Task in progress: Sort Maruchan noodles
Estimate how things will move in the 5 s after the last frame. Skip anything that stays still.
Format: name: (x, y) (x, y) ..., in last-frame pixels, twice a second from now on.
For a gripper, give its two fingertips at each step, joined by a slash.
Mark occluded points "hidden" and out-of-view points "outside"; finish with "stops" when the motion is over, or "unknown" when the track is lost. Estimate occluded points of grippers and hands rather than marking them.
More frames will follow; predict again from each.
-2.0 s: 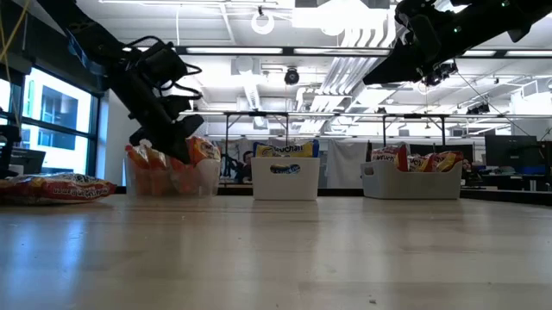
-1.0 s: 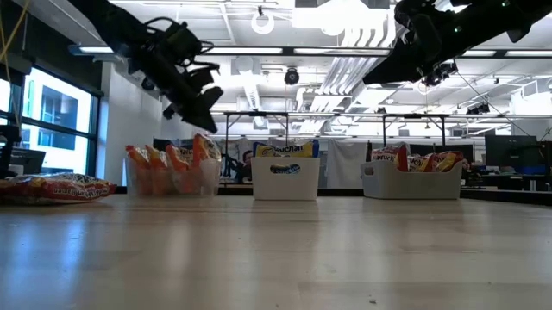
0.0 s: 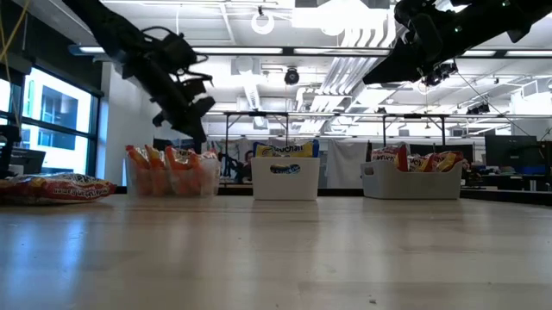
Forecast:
red Maruchan noodle packet: (55, 189) (55, 189) (55, 189) (52, 189) (89, 186) (178, 169) (257, 139) (266, 125) (279, 117) (329, 107) (370, 115)
robot's left gripper: (205, 139)/(205, 139) (207, 137)/(207, 137) (106, 134)/(109, 134) (69, 176)/(73, 186) (74, 180)/(74, 180) (207, 143)/(207, 143) (256, 117)/(256, 117) (262, 101)/(262, 101) (264, 96)/(264, 96) (250, 99)/(254, 94) (246, 100)/(249, 96)
robot's right gripper: (363, 81)/(363, 81) (363, 81)/(363, 81) (363, 82)/(363, 82) (363, 82)/(363, 82) (363, 82)/(363, 82) (354, 101)/(356, 104) (280, 104)/(302, 126) (256, 115)/(282, 133) (267, 120)/(274, 125) (297, 111)/(302, 114) (368, 118)/(373, 120)

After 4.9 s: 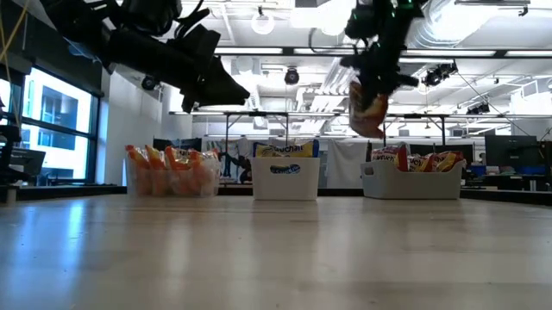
red Maruchan noodle packet: (368, 108) (378, 142) (385, 157) (387, 165) stops
robot's left gripper: (246, 100)/(249, 96) (247, 99)/(250, 95) (247, 100)/(250, 96) (247, 101)/(249, 97) (247, 101)/(249, 97) (246, 104)/(248, 100) (246, 104)/(248, 100) (246, 104)/(248, 100) (246, 104)/(248, 100) (242, 92)/(241, 92) (213, 71)/(213, 71)
robot's right gripper: (363, 111)/(368, 112) (376, 141)/(381, 143) (385, 151)/(390, 153) (386, 164)/(390, 165) (384, 147)/(397, 146) (395, 160)/(397, 160) (392, 164)/(394, 163) (378, 154)/(384, 153) (366, 148)/(374, 147) (353, 126)/(353, 126) (368, 105)/(368, 105)

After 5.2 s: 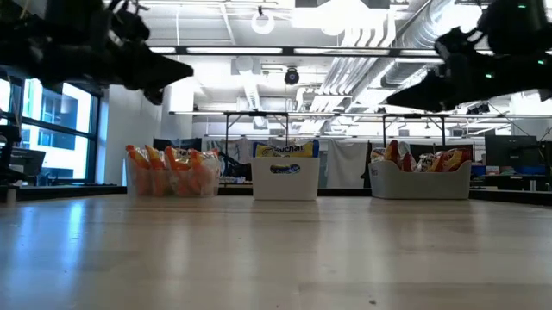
robot's left gripper: (195, 70)/(195, 70) (165, 77)/(165, 77) (152, 90)/(152, 90) (153, 98)/(153, 98) stops
robot's right gripper: (385, 100)/(385, 100) (415, 97)/(415, 97) (419, 89)/(419, 89) (416, 98)/(416, 98) stops

